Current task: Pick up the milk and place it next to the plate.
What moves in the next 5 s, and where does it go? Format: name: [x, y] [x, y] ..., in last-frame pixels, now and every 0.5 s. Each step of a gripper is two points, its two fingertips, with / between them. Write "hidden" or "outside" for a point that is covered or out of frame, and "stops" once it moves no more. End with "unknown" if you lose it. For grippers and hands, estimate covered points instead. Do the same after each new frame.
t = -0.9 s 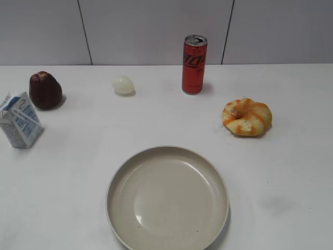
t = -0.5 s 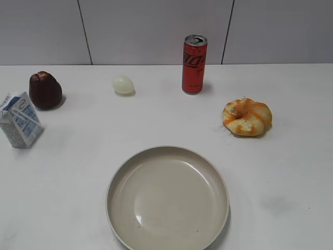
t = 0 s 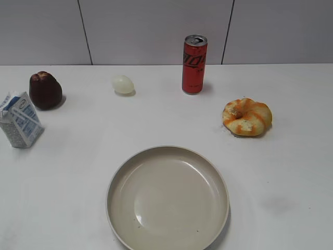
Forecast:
blue and white milk carton: [21, 120] [21, 120] [21, 120] [21, 120] [21, 120] [21, 120] [21, 120] [11, 112] [34, 133] [45, 163] [63, 177]
robot's left gripper: outside outside outside outside outside/[1, 98] [2, 104]/[31, 109] [11, 119]/[34, 124] [6, 113]/[21, 116] [14, 121]/[33, 120] [33, 167]/[53, 168] [57, 180]/[76, 182]

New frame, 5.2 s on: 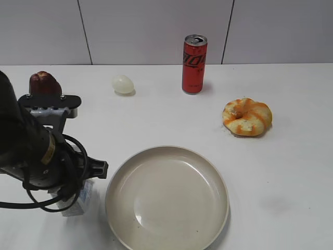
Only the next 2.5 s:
blue and white milk carton: [71, 181] [77, 186] stops
robot's left gripper: [64, 183]/[82, 184] [62, 183]/[90, 185] [49, 166]/[86, 166] outside/[21, 135] outside outside

